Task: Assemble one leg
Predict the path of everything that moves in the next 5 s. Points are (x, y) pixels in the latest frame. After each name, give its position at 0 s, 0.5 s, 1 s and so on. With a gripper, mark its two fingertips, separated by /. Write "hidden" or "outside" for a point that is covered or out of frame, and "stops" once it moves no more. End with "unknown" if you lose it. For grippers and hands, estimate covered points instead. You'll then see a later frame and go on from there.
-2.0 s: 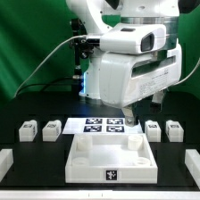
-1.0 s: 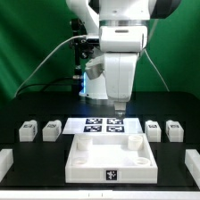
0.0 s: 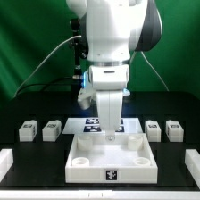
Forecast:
white square tabletop: (111, 158) (111, 158) (110, 160) (109, 161) (123, 165) (148, 174) (155, 174) stops
gripper: (110, 140)/(109, 128) (107, 145)/(108, 135) (107, 141)/(107, 139) (107, 141)/(107, 139) (118, 143)/(118, 142) (138, 153)/(137, 152) (143, 153)/(142, 152) (143, 158)/(140, 147) (143, 159)/(139, 146) (142, 157)/(139, 144) (153, 136)/(166, 127)

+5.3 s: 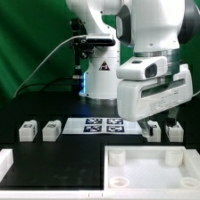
white table leg with tags: (174, 131) (174, 131) (174, 131) (174, 131) (174, 131) (174, 131) (176, 131) (178, 131) (178, 130) (177, 119) (176, 99)
gripper: (151, 135)/(170, 127) (173, 130)/outside (171, 126)/(198, 123) (168, 124)/(196, 122) (169, 130)/(196, 128) (168, 131)/(195, 130) (172, 131)/(191, 131) (175, 131)/(187, 131) (175, 131)/(187, 131) (174, 108)/(187, 106) (170, 85)/(185, 83)

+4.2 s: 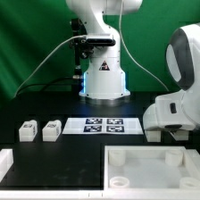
white table leg with tags: (177, 130) (176, 111) (175, 91) (173, 101) (161, 108) (172, 125) (182, 142) (193, 159) (193, 162) (192, 165) (192, 165)
gripper: (174, 128)/(186, 127) (171, 95)/(186, 93) (169, 85)/(184, 83) (162, 87)/(181, 85) (152, 93)/(171, 92) (178, 125)/(196, 123) (179, 135)/(197, 132) (184, 144)/outside (183, 151)/outside (179, 152)/outside (172, 154)/outside

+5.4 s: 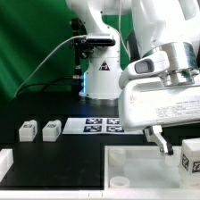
gripper: (172, 154)/outside (174, 137)/outside (174, 142)/outside (174, 142)/outside (173, 140)/outside (171, 141)/outside (176, 150)/outside (181, 156)/outside (190, 153)/outside (183, 152)/outside (182, 150)/outside

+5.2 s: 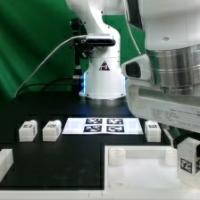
gripper: (183, 149)/outside (189, 147)/(196, 155) (175, 148)/outside (171, 154)/outside (181, 153)/outside (187, 150)/outside (193, 150)/outside (177, 151)/outside (181, 156)/outside (188, 155)/outside (183, 153)/(197, 159)

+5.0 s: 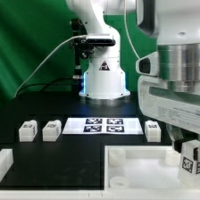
gripper: (183, 153)/(197, 159) (183, 151)/(193, 160) (179, 149)/outside (172, 156)/outside (185, 156)/outside (185, 154)/(198, 160) (188, 153)/(195, 162) (181, 151)/outside (174, 156)/outside (173, 160)/outside (181, 158)/outside

